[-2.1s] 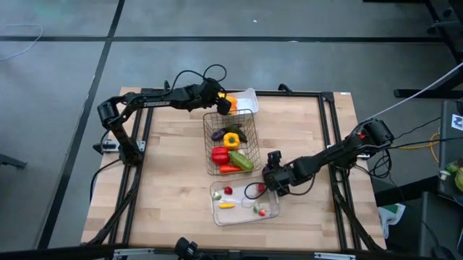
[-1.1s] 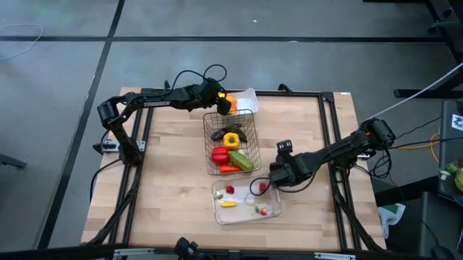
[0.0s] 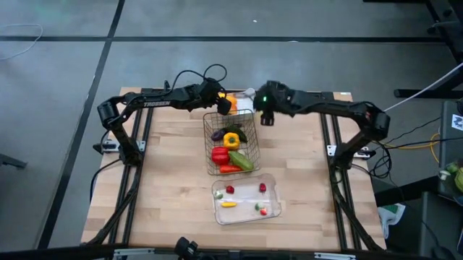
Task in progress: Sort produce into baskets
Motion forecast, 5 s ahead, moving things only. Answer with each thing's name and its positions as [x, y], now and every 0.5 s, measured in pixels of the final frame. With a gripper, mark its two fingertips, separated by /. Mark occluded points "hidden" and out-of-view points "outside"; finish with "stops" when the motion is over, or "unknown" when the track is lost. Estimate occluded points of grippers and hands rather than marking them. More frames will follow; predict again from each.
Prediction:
round purple vegetable: hidden hidden hidden hidden [242, 105] [242, 121] [243, 137] [243, 143] stops
robot's left gripper: [216, 95]/[226, 101] [216, 95]/[226, 101] [216, 95]/[226, 101] [216, 95]/[226, 101] [216, 95]/[226, 101] [216, 95]/[226, 101] [216, 95]/[226, 101] [216, 95]/[226, 101] [213, 88]/[221, 97] [194, 120]/[197, 132] [185, 131]/[186, 144]
robot's right gripper: [262, 109]/[264, 96] [250, 103]/[254, 90] [246, 106]/[250, 94] [246, 105]/[250, 93] [239, 110]/[243, 97] [242, 140]/[242, 127] [243, 151]/[242, 138] [243, 152]/[242, 139] [243, 148]/[243, 135] stops

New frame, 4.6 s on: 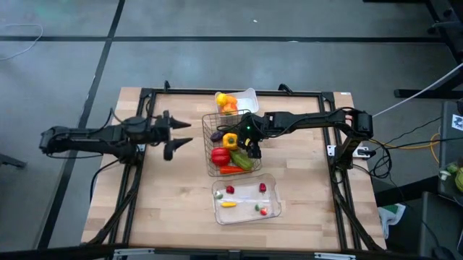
robot's left gripper: [192, 125]/[193, 138] [184, 131]/[184, 144] stops
robot's right gripper: [243, 148]/[243, 135] [243, 148]/[243, 135] [243, 148]/[243, 135] [243, 148]/[243, 135] [244, 148]/[243, 135] [242, 148]/[243, 132] [249, 138]/[249, 120] [281, 129]/[283, 110] [288, 137]/[291, 120] [286, 145]/[290, 130] [281, 146]/[285, 132]

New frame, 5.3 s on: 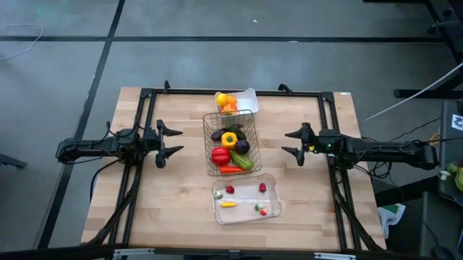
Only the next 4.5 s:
robot's right gripper: [282, 147]/[285, 135] [283, 144]/[284, 138] [286, 145]/[287, 140] [290, 146]/[290, 141] [291, 148]/[291, 142] [289, 146]/[290, 140] stops

